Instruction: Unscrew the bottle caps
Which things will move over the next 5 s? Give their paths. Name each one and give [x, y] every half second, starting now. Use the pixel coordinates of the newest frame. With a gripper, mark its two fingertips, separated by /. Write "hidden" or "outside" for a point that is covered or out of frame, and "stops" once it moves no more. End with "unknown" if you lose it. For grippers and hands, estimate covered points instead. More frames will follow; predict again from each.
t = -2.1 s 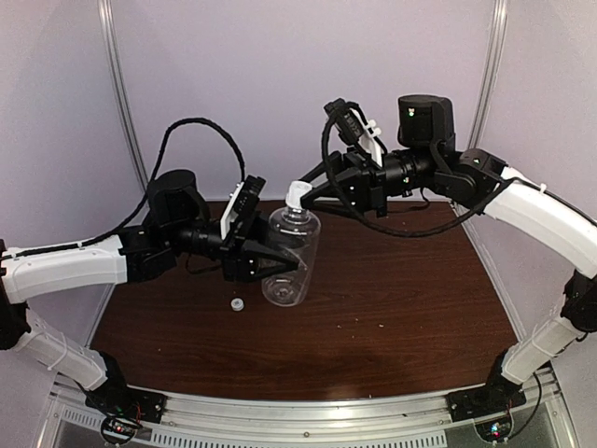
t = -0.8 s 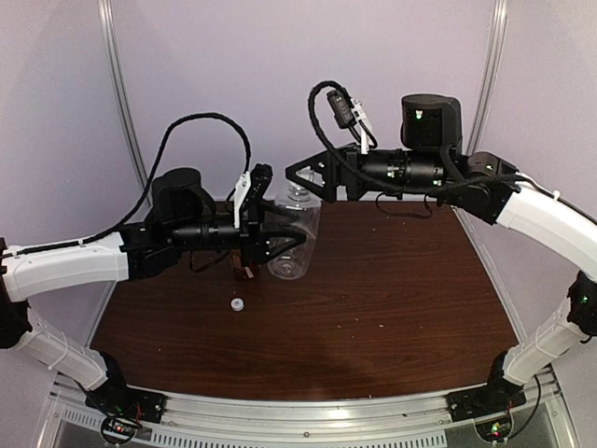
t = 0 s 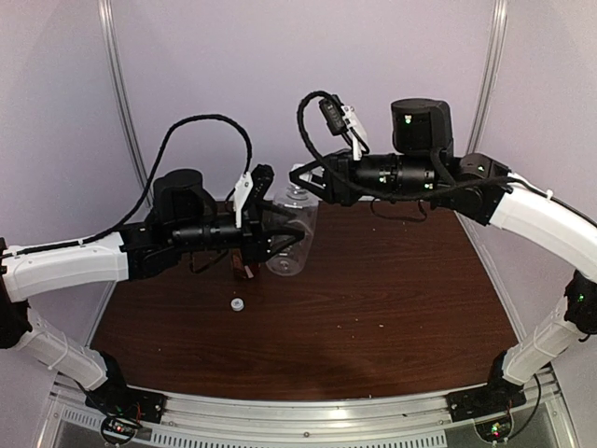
clear plastic bottle: [292, 230] [293, 245] [294, 259] [296, 265] [296, 265] [267, 238] [240, 213] [229, 205] stops
white bottle cap: [300, 175] [298, 187] [301, 198] [306, 200] [322, 172] [343, 170] [332, 224] [316, 272] [308, 297] [309, 305] [311, 307]
robot's left gripper: [296, 218]/[303, 234] [304, 235]/[300, 255] [307, 255]/[295, 277] [310, 259]/[299, 279] [311, 261]/[301, 281] [278, 230]/[282, 249] [227, 189]/[240, 203] [229, 195]/[242, 209] stops
robot's right gripper: [291, 178]/[300, 174] [294, 193]/[294, 183] [303, 210]/[296, 199] [307, 208]/[299, 198] [326, 175]/[320, 165] [337, 161]/[342, 155] [329, 242]/[336, 235] [308, 281]/[314, 274] [303, 303]/[309, 297] [302, 310]/[309, 303] [306, 309]/[315, 301]

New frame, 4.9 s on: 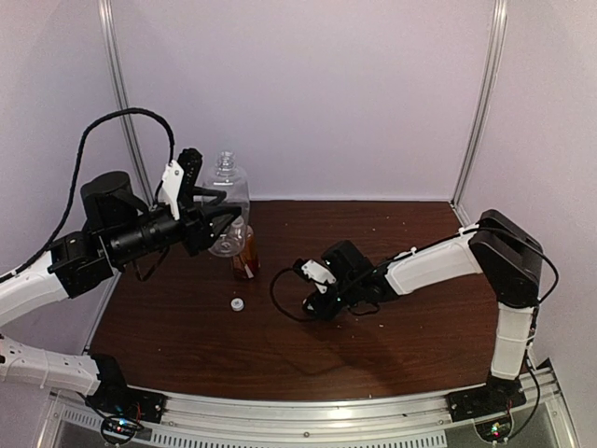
clear plastic bottle: [227, 206] [227, 209] [233, 217] [253, 236] [273, 251] [279, 254] [281, 256] [281, 256] [286, 255] [314, 232] [321, 232]
robot's left gripper: [225, 195]/[239, 209] [226, 198]/[239, 212] [229, 203]/[242, 218] [256, 221]/[263, 239] [280, 242]/[283, 261] [287, 246]/[289, 264] [289, 248]/[291, 266] [288, 247]/[291, 264] [278, 230]/[291, 263] [237, 205]/[261, 234] [206, 203]/[238, 224]
robot's right gripper: [306, 309]/[313, 302] [307, 313]/[322, 298] [308, 276]/[329, 256] [312, 212]/[329, 186] [292, 197]/[304, 175] [283, 218]/[291, 201] [282, 225]/[288, 214] [282, 223]/[286, 215] [285, 223]/[290, 214] [315, 199]/[324, 193] [317, 207]/[327, 202]

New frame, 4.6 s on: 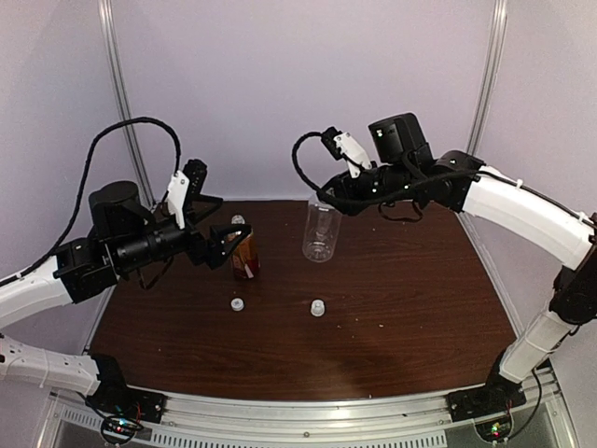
clear plastic bottle: [323, 225] [320, 235] [317, 240] [320, 248] stops
robot's left gripper: [222, 202]/[250, 228] [205, 204]/[237, 225] [203, 208]/[236, 229] [203, 211]/[236, 232] [203, 211]/[236, 231] [202, 212]/[235, 232] [198, 214]/[233, 233] [176, 211]/[213, 224] [160, 206]/[197, 215] [156, 194]/[193, 205] [155, 195]/[191, 208]
robot's right gripper: [319, 196]/[329, 190] [315, 213]/[325, 208] [311, 217]/[321, 213] [313, 227]/[323, 223] [311, 230]/[326, 222] [305, 229]/[337, 215] [314, 217]/[346, 203] [333, 208]/[366, 197] [374, 194]/[407, 188] [394, 190]/[429, 182] [412, 197]/[447, 188]

